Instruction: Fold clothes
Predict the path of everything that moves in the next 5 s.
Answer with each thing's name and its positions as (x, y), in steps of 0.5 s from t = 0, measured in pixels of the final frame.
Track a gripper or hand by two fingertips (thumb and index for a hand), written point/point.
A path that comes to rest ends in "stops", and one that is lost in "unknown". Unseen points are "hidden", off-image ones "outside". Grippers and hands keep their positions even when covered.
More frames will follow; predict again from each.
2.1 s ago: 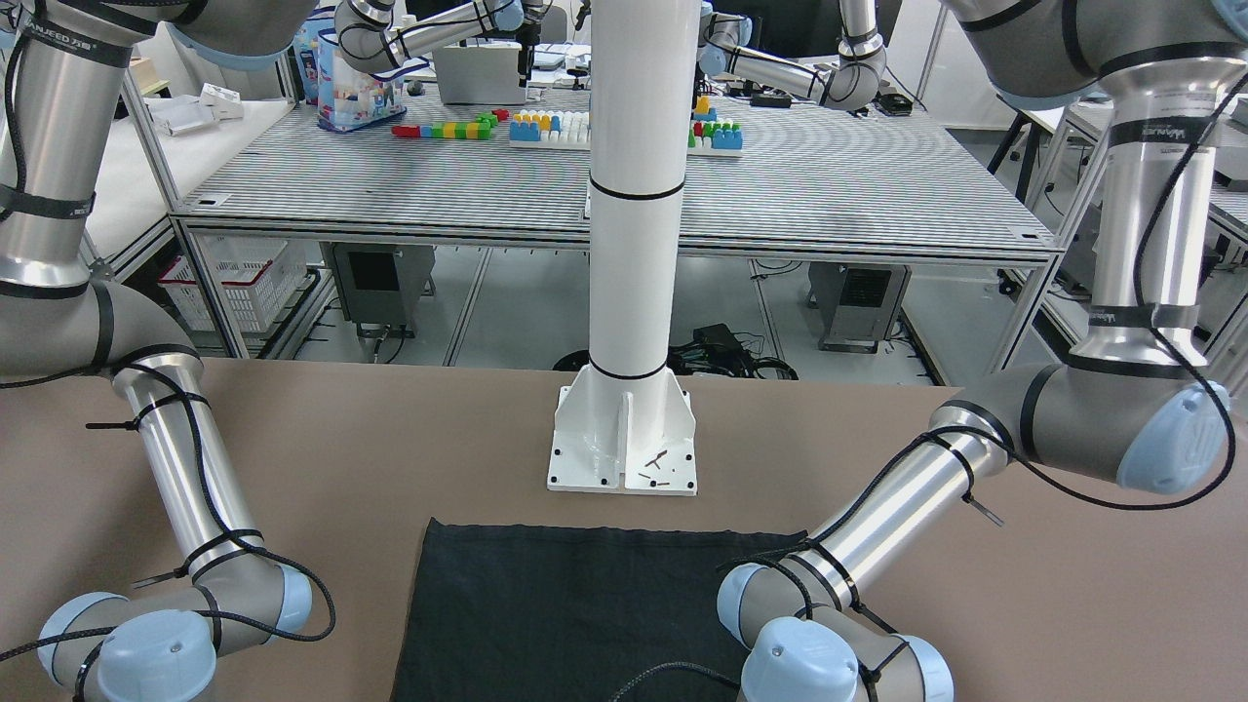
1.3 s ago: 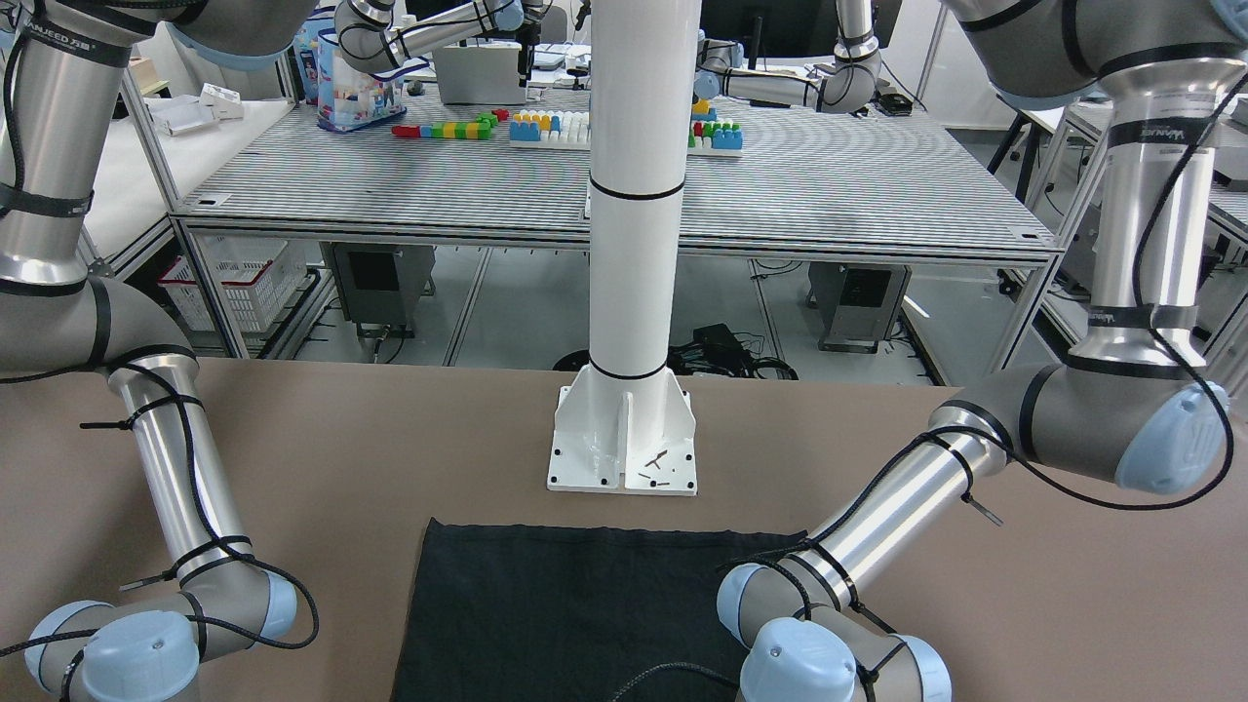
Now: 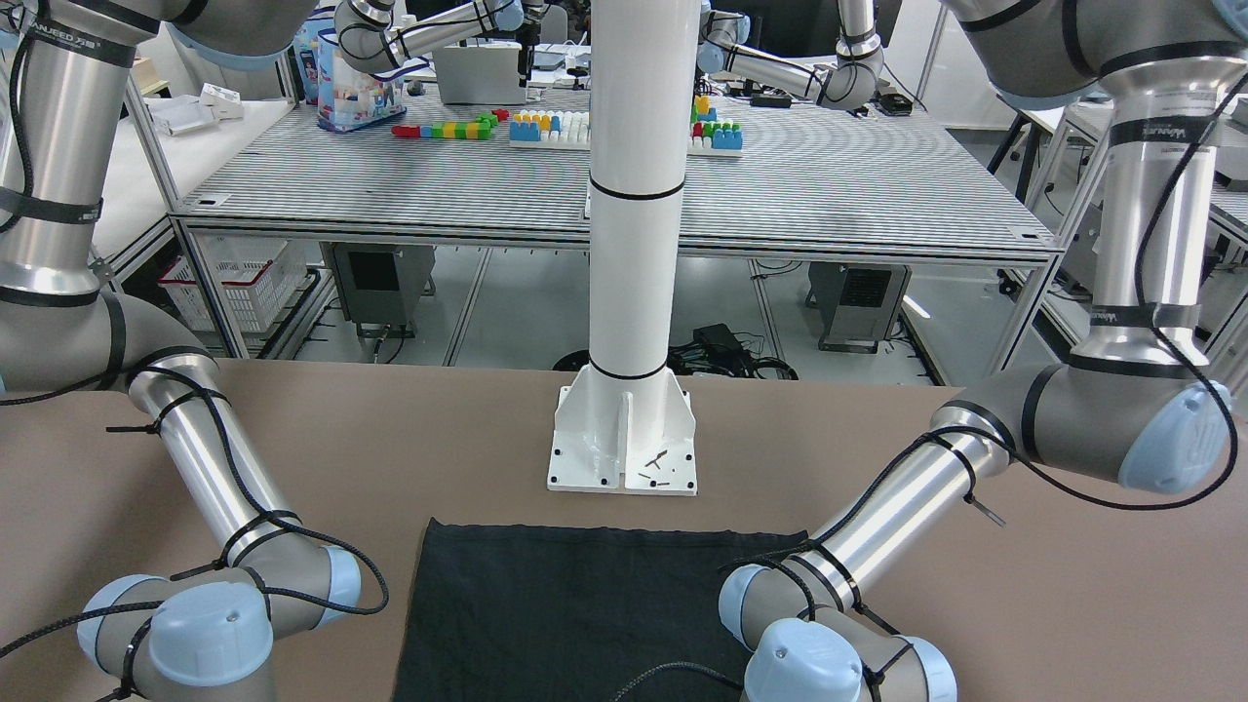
left gripper: outside outside outside outside outside outside (409, 645)/(477, 653) (405, 601)/(468, 608) (402, 557)/(458, 563) (400, 531)/(452, 537) (400, 532)/(452, 538)
right gripper: outside outside outside outside outside outside (784, 675)/(849, 684) (786, 618)/(844, 626) (789, 562)/(839, 569) (790, 529)/(832, 535) (791, 530)/(819, 536)

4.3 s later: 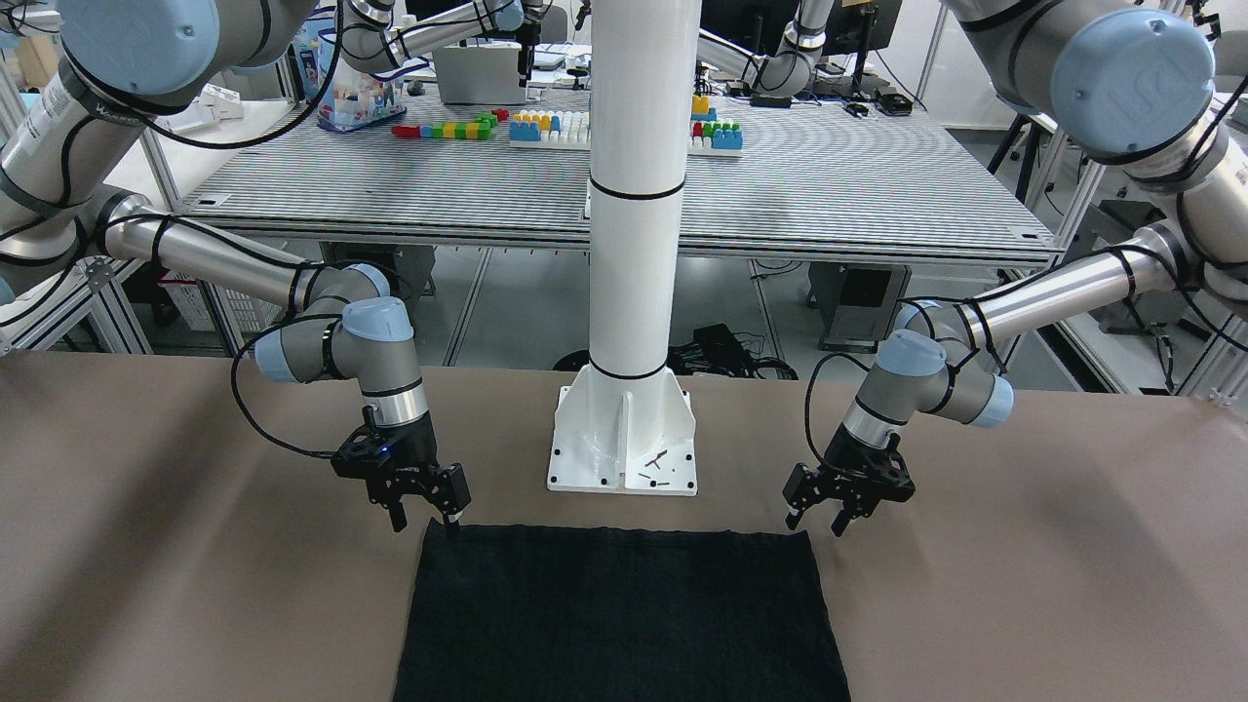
left gripper: (400, 530)/(452, 536) (400, 531)/(452, 537) (400, 532)/(452, 538) (400, 533)/(452, 539) (401, 534)/(452, 540) (402, 534)/(452, 540) (410, 535)/(446, 539) (418, 536)/(439, 539) stops
right gripper: (790, 528)/(837, 534) (791, 529)/(824, 535) (792, 531)/(813, 536) (794, 533)/(810, 538) (797, 536)/(808, 539) (799, 538)/(805, 540) (798, 540)/(804, 542) (797, 541)/(802, 543) stops

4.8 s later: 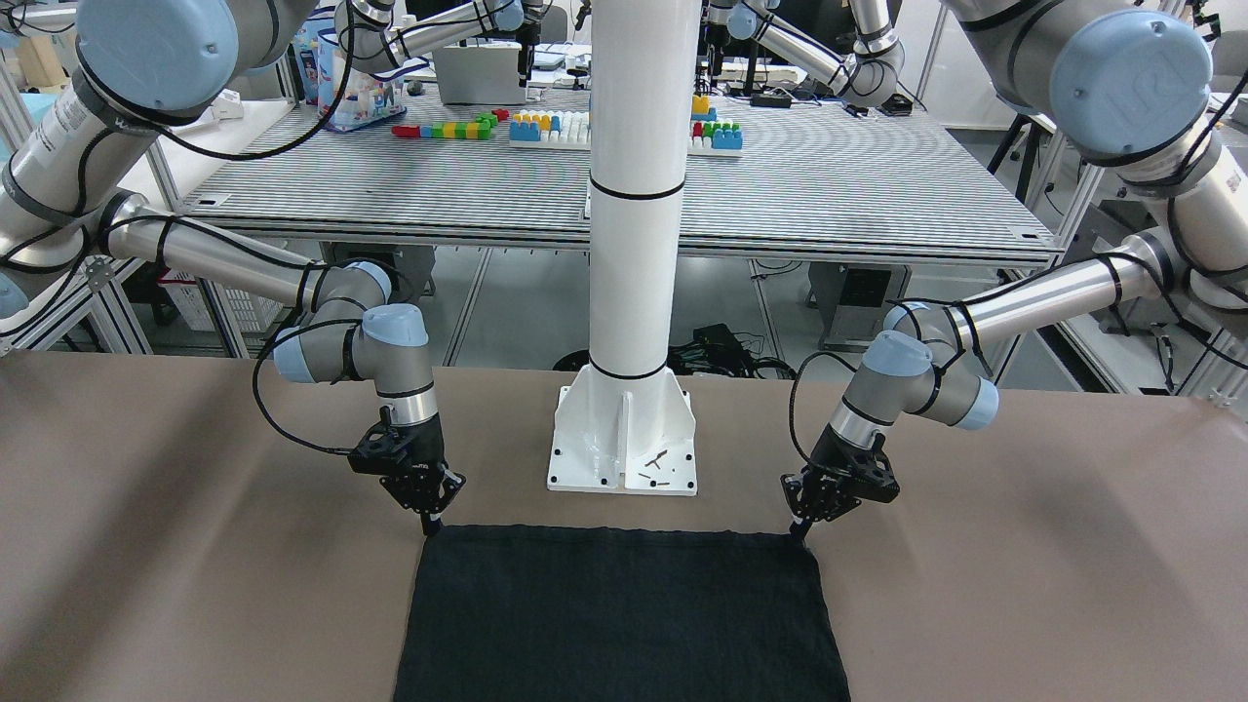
black T-shirt: (620, 616) (620, 616) (620, 616) (618, 623) (621, 630) (624, 617) (626, 566) (625, 595) (624, 624) (622, 645) (617, 654)
left gripper: (427, 536)/(433, 536) (419, 550)/(425, 550) (411, 564)/(417, 564) (387, 574)/(394, 574) (418, 478)/(424, 477) (447, 391)/(453, 389) (441, 401)/(447, 399) (415, 471)/(421, 469) (388, 540)/(396, 538) (372, 606)/(383, 603) (371, 667)/(389, 663)
right gripper: (794, 542)/(799, 544) (793, 560)/(799, 562) (792, 578)/(799, 580) (837, 590)/(845, 592) (822, 485)/(829, 488) (807, 392)/(813, 396) (818, 411)/(824, 415) (842, 511)/(848, 515) (865, 612)/(873, 615) (879, 671)/(887, 675) outside

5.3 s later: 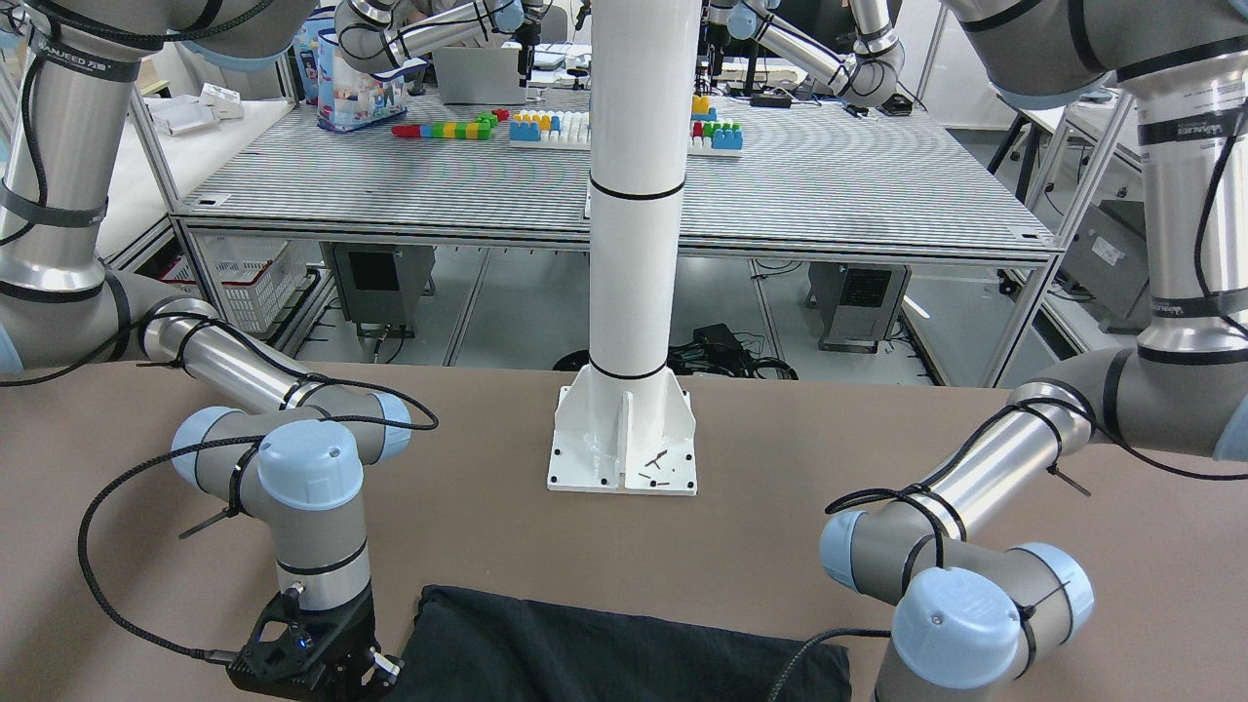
green toy block: (486, 119) (486, 119) (486, 117) (489, 99) (492, 81) (495, 63) hidden hidden hidden hidden (700, 92)
left gripper: (371, 698)/(392, 692) outside outside outside outside (339, 700)/(404, 698) stops
right gripper: outside outside outside outside outside (827, 653)/(883, 692) (829, 655)/(860, 676) (831, 657)/(839, 661) outside outside outside
human hand on the left: outside outside (493, 113)/(482, 119) (495, 95)/(484, 102) (496, 77)/(487, 85) (497, 59)/(489, 68) outside outside outside outside outside

